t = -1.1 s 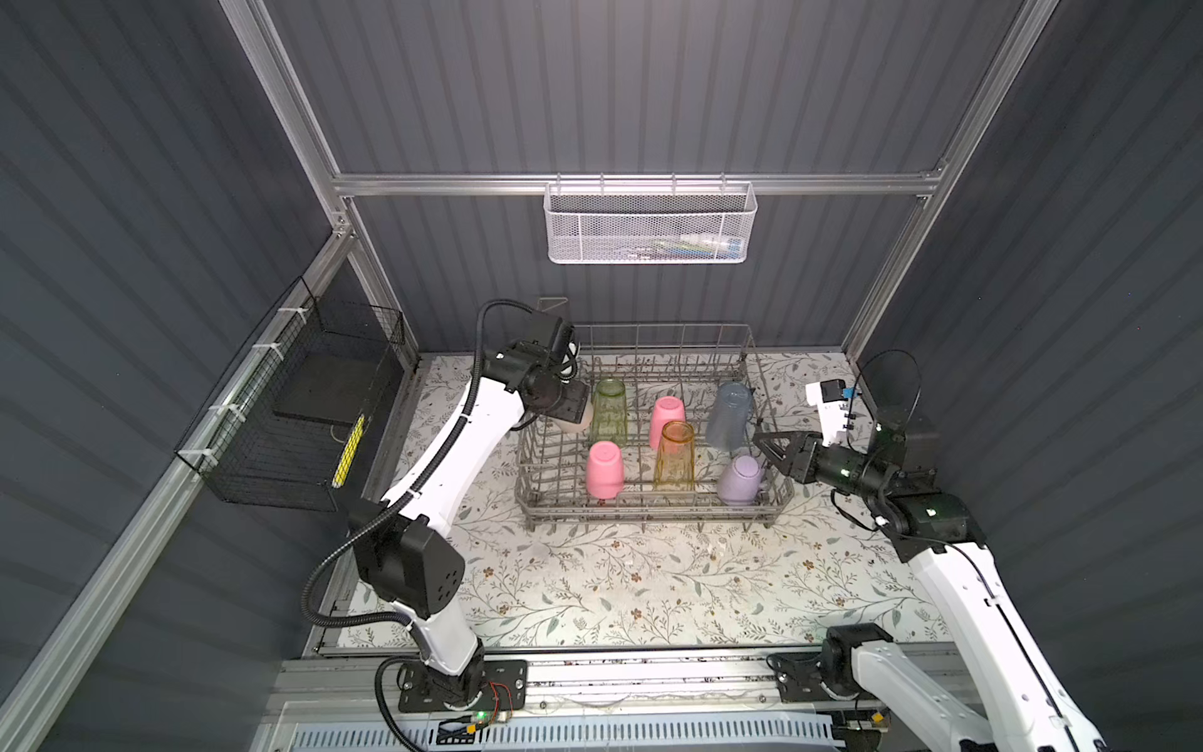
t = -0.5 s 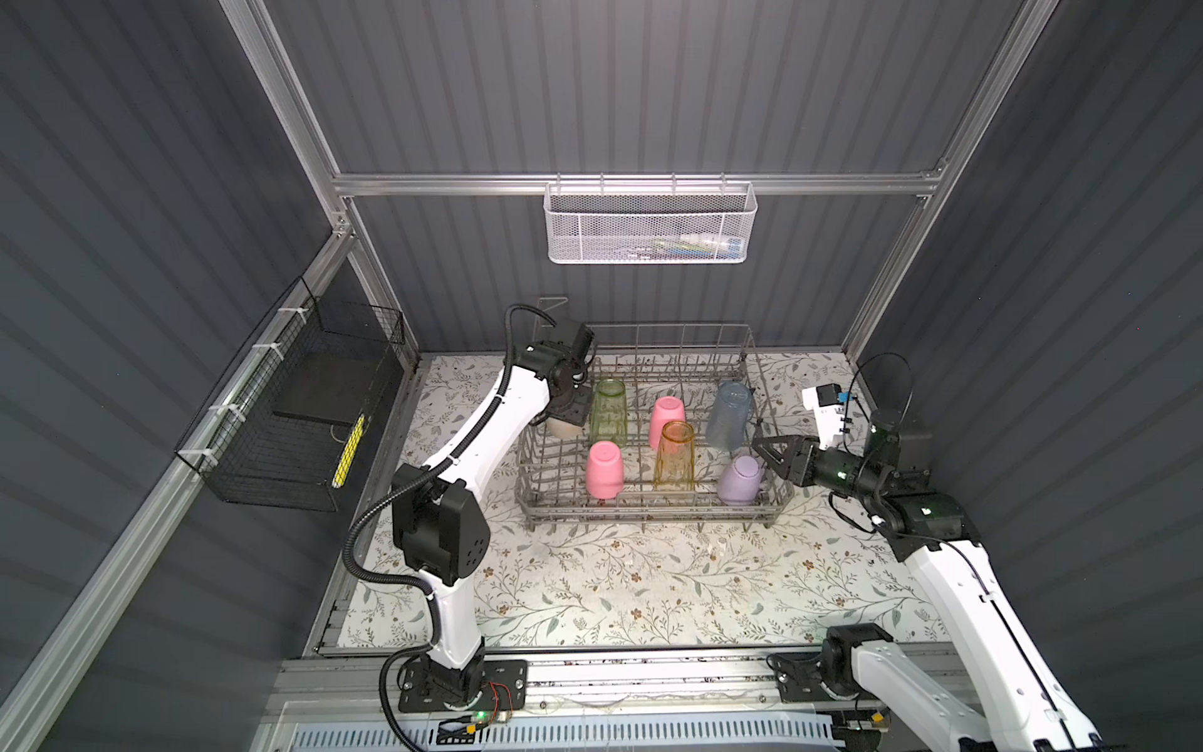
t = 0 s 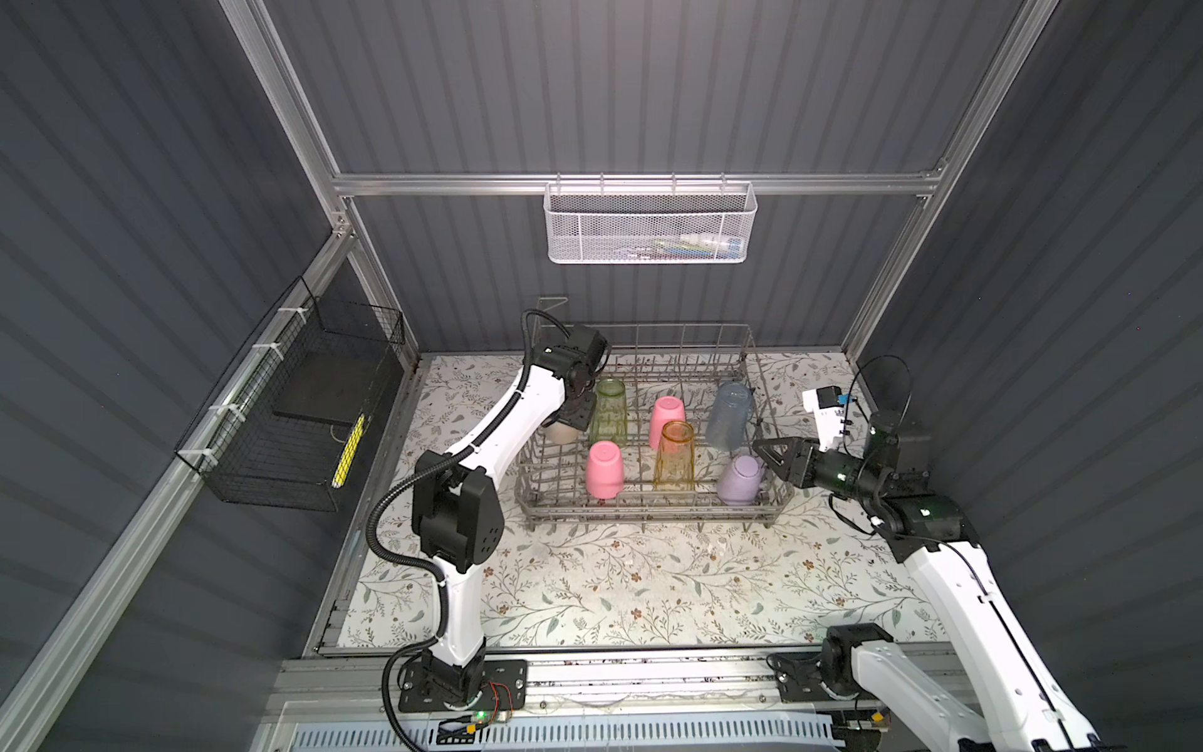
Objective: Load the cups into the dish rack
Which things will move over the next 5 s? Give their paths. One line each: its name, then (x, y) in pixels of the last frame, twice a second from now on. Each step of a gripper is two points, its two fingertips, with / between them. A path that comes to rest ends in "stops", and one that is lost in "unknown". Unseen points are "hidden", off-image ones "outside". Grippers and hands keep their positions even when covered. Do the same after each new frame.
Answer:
left gripper: (553, 423)/(579, 427) (551, 425)/(577, 429) (549, 425)/(575, 430) (549, 425)/(575, 431) (549, 425)/(575, 431) (549, 423)/(577, 431) (551, 419)/(579, 427) (560, 410)/(587, 417) (585, 398)/(609, 400) (570, 397)/(598, 386) (449, 425)/(516, 417)
right gripper: (752, 444)/(763, 461) (752, 444)/(763, 461) (752, 444)/(763, 461) (751, 445)/(762, 461) (749, 447)/(760, 462) (748, 447)/(759, 462) (746, 447)/(758, 462) (746, 447)/(758, 462) (747, 447)/(759, 462) (760, 439)/(769, 458) (802, 416)/(799, 444)

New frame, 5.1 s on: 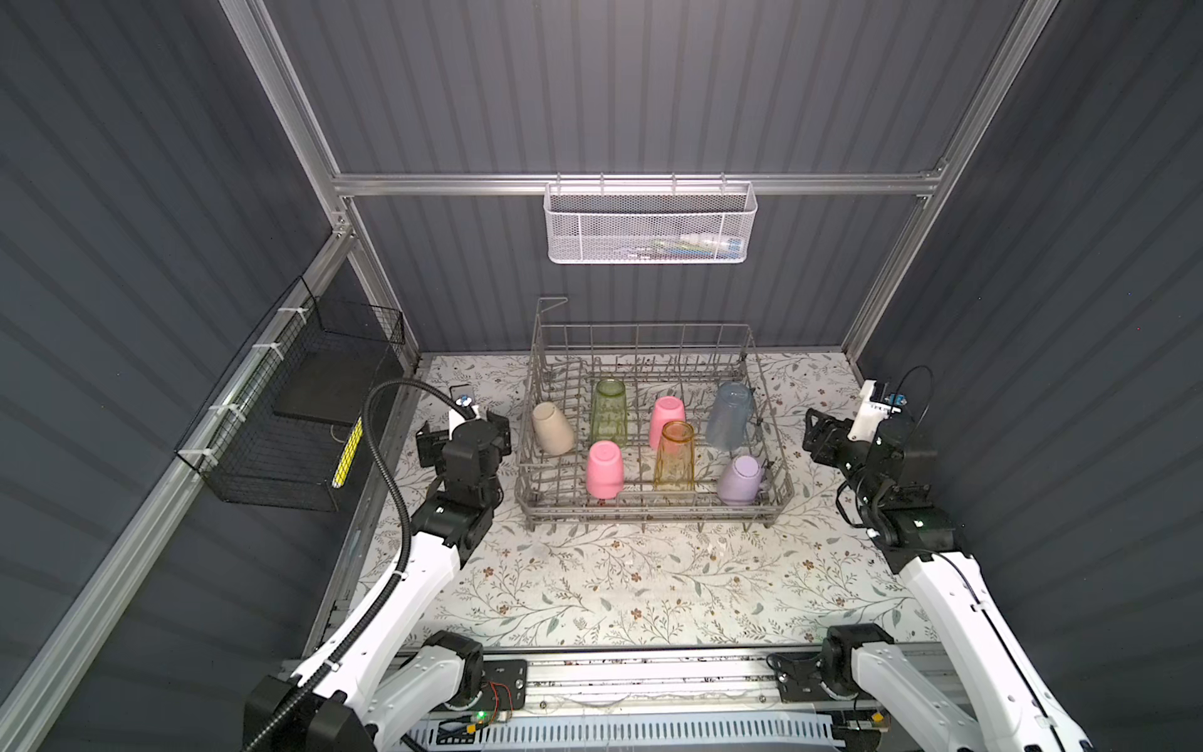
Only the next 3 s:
left gripper: (425, 431)/(500, 423) (410, 466)/(479, 447) (442, 474)/(504, 461) stops
right gripper: (810, 412)/(804, 442) (816, 423)/(806, 451) (816, 434)/(804, 462) (814, 451)/(801, 479) (804, 452)/(794, 476) (797, 447)/(791, 470) (794, 443)/(790, 467)

